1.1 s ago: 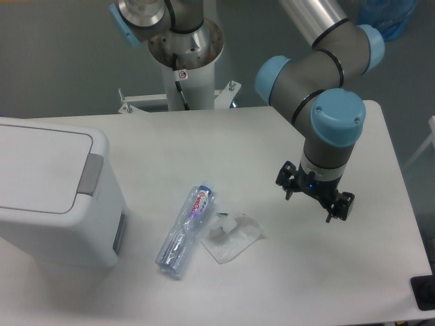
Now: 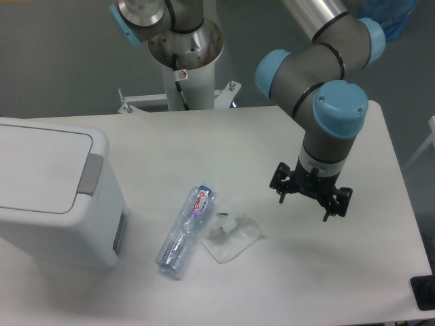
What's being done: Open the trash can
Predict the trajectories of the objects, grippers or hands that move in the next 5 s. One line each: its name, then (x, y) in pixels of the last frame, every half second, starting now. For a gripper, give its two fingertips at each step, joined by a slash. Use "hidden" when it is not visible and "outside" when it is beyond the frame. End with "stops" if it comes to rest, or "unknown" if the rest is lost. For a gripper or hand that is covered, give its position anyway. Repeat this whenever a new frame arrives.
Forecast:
gripper: (327, 219)/(286, 202) (296, 235)/(250, 226) (212, 228)/(160, 209) (159, 210)/(108, 188) (136, 204)/(84, 184) (133, 187)/(80, 169) (147, 185)/(97, 171) (149, 186)/(98, 173) (148, 190)/(98, 177) (148, 193)/(98, 179) (146, 193)/(97, 180)

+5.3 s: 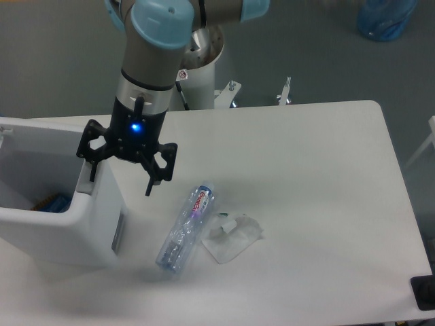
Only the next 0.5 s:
gripper: (146, 193)/(96, 180) (189, 200)/(135, 188)

